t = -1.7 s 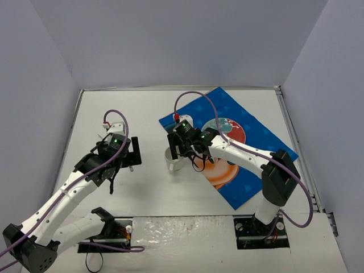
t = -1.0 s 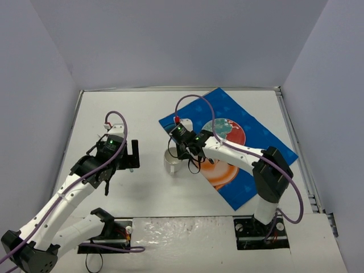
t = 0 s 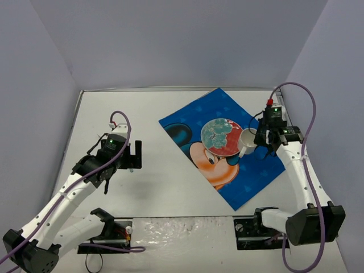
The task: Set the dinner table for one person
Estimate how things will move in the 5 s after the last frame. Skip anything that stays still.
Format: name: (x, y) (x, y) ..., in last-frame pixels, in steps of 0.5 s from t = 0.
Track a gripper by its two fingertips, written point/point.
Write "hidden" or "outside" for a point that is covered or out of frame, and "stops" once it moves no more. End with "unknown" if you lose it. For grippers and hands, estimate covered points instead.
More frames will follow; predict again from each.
white mug: (248, 141) (263, 140) (274, 140) (274, 141) (274, 144) stops
green-handled knife: (126, 152) (126, 152) (126, 152) (126, 152) hidden hidden hidden (126, 152) (126, 152) (128, 151) (154, 145)
robot's left gripper: (118, 158)/(139, 158) (121, 158)/(141, 160) (121, 159)/(142, 160) (121, 159)/(141, 161) (121, 160)/(141, 162) (121, 160)/(141, 162) (121, 160)/(141, 162) (121, 165)/(141, 164) (120, 162)/(137, 158) (127, 157)/(134, 155) (142, 155)/(142, 155)
robot's right gripper: (259, 141)/(259, 141) (278, 149)/(279, 150) (285, 140)/(286, 140) (285, 140)/(286, 140) (286, 141)/(287, 141) (285, 145)/(285, 145) (281, 140)/(297, 144) (280, 107)/(303, 114) (254, 117)/(275, 119) (245, 120)/(266, 119) (244, 119)/(266, 117)

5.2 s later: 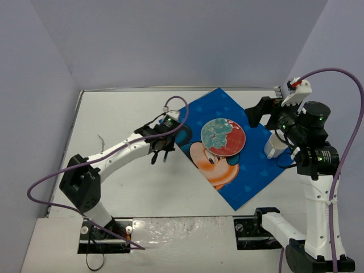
green-handled knife: (169, 142) hidden hidden hidden hidden hidden (240, 169) stops
robot's left gripper: (169, 146)/(170, 146) (217, 159)/(218, 160) (233, 169)/(234, 170) (234, 173)/(234, 174) (234, 174)/(235, 175) (231, 172)/(237, 177) (219, 167)/(228, 176) (136, 143)/(156, 142) (93, 161)/(105, 154) (99, 148)/(106, 145) (103, 146)/(105, 145)
robot's right gripper: (247, 109)/(269, 107) (244, 102)/(267, 98) (249, 108)/(272, 100) (250, 116)/(273, 106) (247, 117)/(270, 108) (246, 118)/(269, 108) (246, 118)/(269, 108) (248, 116)/(272, 105) (241, 118)/(264, 108) stops

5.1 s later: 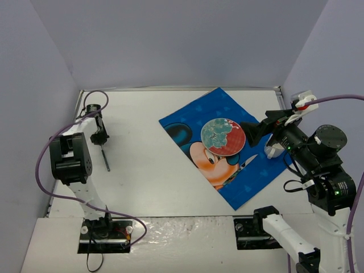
green-handled fork: (104, 152) (114, 151) (127, 152) (129, 152) (129, 152) (129, 152) (131, 150) (154, 118) (178, 114) (190, 119) (191, 121)
robot's left gripper: (103, 144)/(103, 144) (112, 142)/(112, 142) (127, 142)/(127, 142) (132, 141)/(135, 143) (120, 145)/(129, 144) (128, 153)/(132, 153) (131, 150)/(132, 150) (154, 115)/(155, 115) (180, 115)/(181, 115) (191, 122)/(192, 122) (192, 122)/(193, 123)
robot's right gripper: (241, 120)/(264, 110) (240, 121)/(263, 112) (240, 124)/(263, 114) (242, 126)/(264, 116) (242, 127)/(265, 117) (242, 127)/(265, 117) (243, 126)/(266, 116) (244, 126)/(267, 116) (242, 128)/(265, 120) (241, 132)/(263, 123) (240, 132)/(262, 123)

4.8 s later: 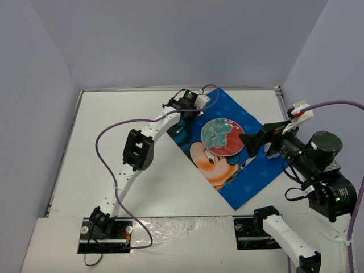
robot's left gripper: (192, 122)/(193, 122) (192, 123)/(193, 123) (191, 120)/(196, 124) (186, 110)/(199, 120) (163, 102)/(180, 108) (120, 108)/(141, 110) (88, 133)/(113, 131) (96, 145)/(118, 141) (83, 149)/(107, 144) (81, 157)/(104, 153) (81, 157)/(105, 153)
robot's right gripper: (240, 132)/(262, 123) (240, 132)/(262, 123) (240, 132)/(262, 123) (241, 132)/(264, 123) (256, 133)/(281, 126) (273, 138)/(302, 137) (278, 139)/(306, 142) (278, 139)/(307, 143) (284, 145)/(313, 149) (292, 154)/(321, 160) (294, 156)/(323, 163)

